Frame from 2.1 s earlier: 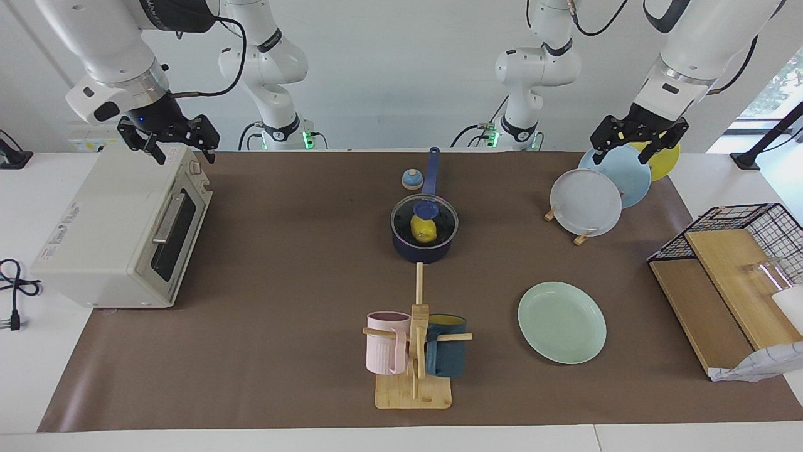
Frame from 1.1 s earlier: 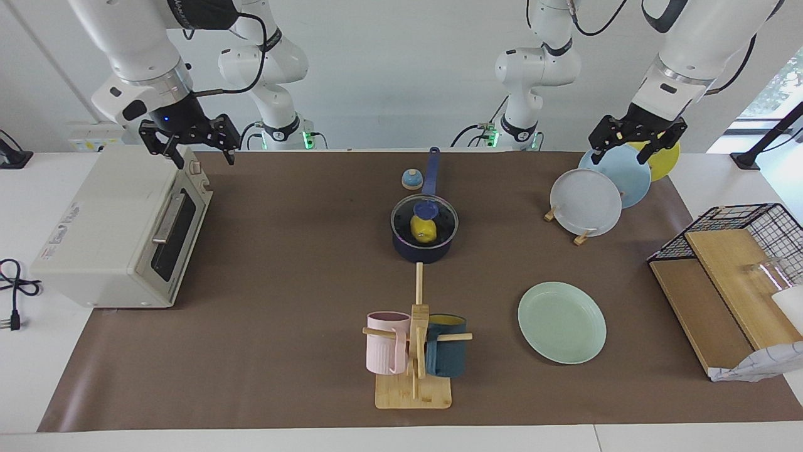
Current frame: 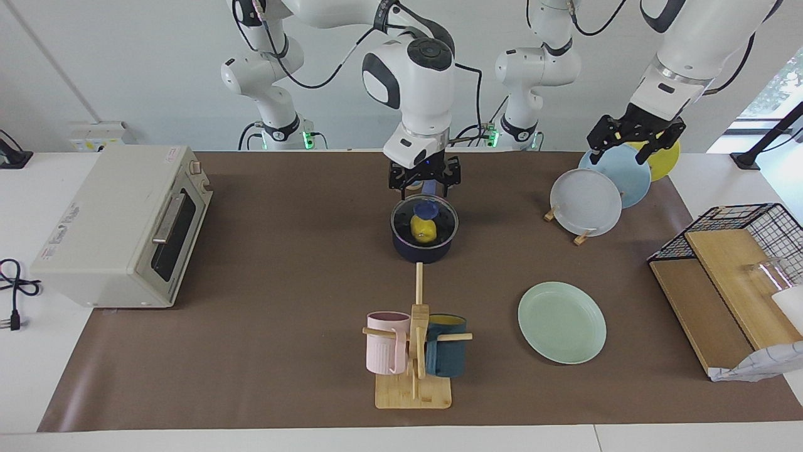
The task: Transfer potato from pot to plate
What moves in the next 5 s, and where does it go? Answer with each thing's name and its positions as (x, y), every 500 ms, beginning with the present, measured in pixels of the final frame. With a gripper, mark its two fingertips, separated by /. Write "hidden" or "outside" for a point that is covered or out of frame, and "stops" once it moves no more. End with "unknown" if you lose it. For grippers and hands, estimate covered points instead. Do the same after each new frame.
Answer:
glass lid with blue knob: (424, 220) (424, 220) (424, 220) (424, 220) (424, 220) (418, 222) (366, 239) (269, 257) (253, 263) stops
robot's left gripper: (597, 161)/(639, 160) (595, 161)/(638, 160) (595, 161)/(638, 160) (595, 161)/(638, 160) (595, 161)/(638, 160) (595, 161)/(638, 161) (593, 163)/(636, 163) (523, 168)/(564, 164) (447, 187)/(483, 180) (413, 224)/(444, 214) (410, 225)/(439, 215)
robot's right gripper: (404, 198)/(442, 196) (415, 207)/(449, 203) (409, 210)/(443, 207) (410, 210)/(439, 208) (413, 213)/(436, 211) (413, 212)/(436, 209) (345, 234)/(372, 231) (247, 252)/(274, 247) (234, 256)/(260, 250) (240, 261)/(265, 255) (229, 257)/(265, 249)

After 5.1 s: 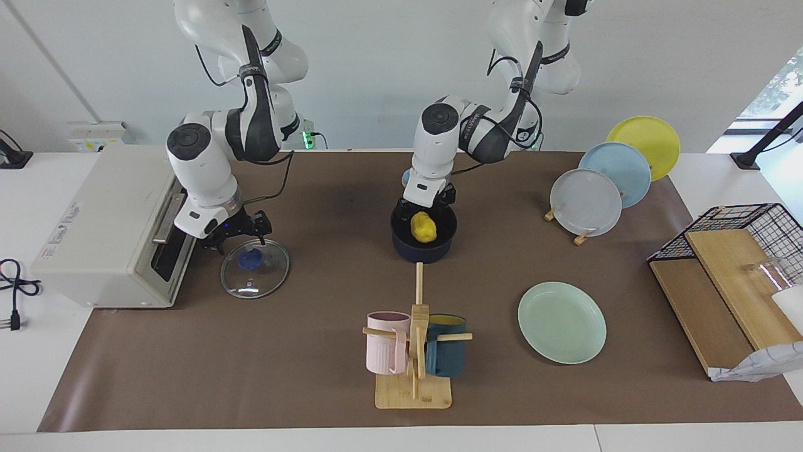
yellow potato: (423, 227) (423, 227) (423, 227) (423, 227) (423, 227) (449, 215) (525, 255) (566, 296) (564, 315) stops
robot's left gripper: (408, 224)/(438, 214) (408, 223)/(437, 214) (406, 225)/(435, 215) (409, 225)/(431, 218) (412, 226)/(428, 220) (438, 212)/(457, 206) (539, 239)/(560, 234) (560, 298)/(580, 296) (557, 306)/(576, 304) (559, 302)/(594, 297) (603, 228)/(643, 222)
robot's right gripper: (223, 252)/(261, 243) (186, 203)/(232, 195) (181, 181)/(229, 175) (177, 175)/(226, 169) (170, 163)/(219, 158) (168, 157)/(216, 153) stops

